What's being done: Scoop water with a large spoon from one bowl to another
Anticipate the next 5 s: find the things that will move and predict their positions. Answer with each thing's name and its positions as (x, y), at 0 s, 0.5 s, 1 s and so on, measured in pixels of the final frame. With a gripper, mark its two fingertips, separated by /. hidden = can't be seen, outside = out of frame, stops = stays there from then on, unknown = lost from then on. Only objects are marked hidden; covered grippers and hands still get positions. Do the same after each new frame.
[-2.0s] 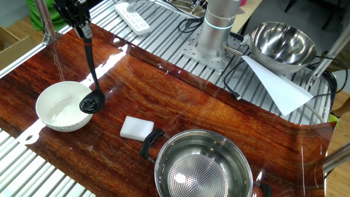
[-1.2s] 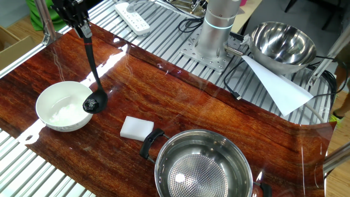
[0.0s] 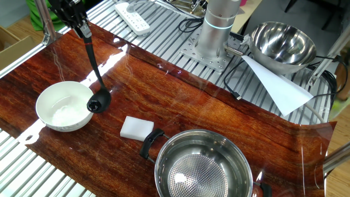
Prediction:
black ladle: (97, 73) (97, 72) (96, 71) (96, 70) (97, 70) (96, 70) (93, 71) (92, 72) (94, 74) (99, 76) (106, 76)
black robot gripper: (82, 37)/(89, 36) (82, 36)/(89, 36) (80, 36)/(87, 34) (80, 35)/(87, 34) (80, 34)/(87, 33) (81, 35)/(88, 34) (81, 36)/(88, 35) (82, 37)/(89, 36) (87, 39)/(94, 39) (95, 40)/(102, 40) (103, 41)/(110, 41)

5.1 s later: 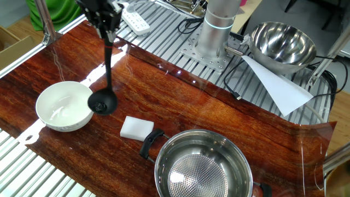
black ladle: (107, 77) (122, 78) (129, 80) (133, 85) (137, 90) (136, 98) (136, 104) (137, 108) (136, 111) (136, 114) (136, 115)
black robot gripper: (105, 41)/(112, 42) (123, 44)/(130, 45) (132, 47)/(139, 48) (137, 53)/(144, 55) (142, 59)/(149, 61) (140, 68)/(146, 69) (140, 74)/(146, 76) (140, 79)/(147, 81) (141, 83)/(147, 85) (141, 87)/(148, 89) (141, 87)/(147, 89)

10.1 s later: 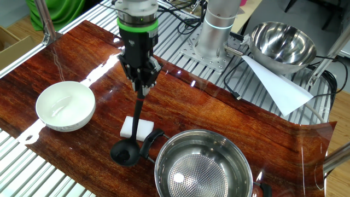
black ladle: (134, 125) (129, 137) (124, 148) (124, 150) (124, 152) (122, 155) (122, 156) (122, 156) (122, 156) (123, 155) (124, 153)
black robot gripper: (138, 94)/(144, 95) (133, 105)/(139, 107) (129, 116)/(135, 118) (129, 118)/(136, 120) (130, 120)/(136, 122) (129, 124)/(136, 126) (130, 125)/(136, 127) (131, 125)/(137, 126) (131, 123)/(138, 125) (130, 121)/(140, 124) (130, 119)/(142, 123)

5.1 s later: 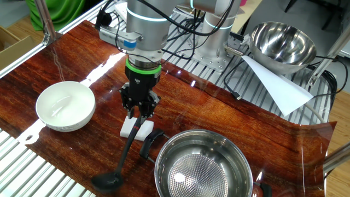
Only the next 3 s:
black robot gripper: (130, 118)/(142, 123) (128, 115)/(146, 121) (132, 111)/(145, 115) (138, 105)/(142, 106) (138, 96)/(141, 97) (137, 88)/(141, 89) (138, 84)/(142, 85)

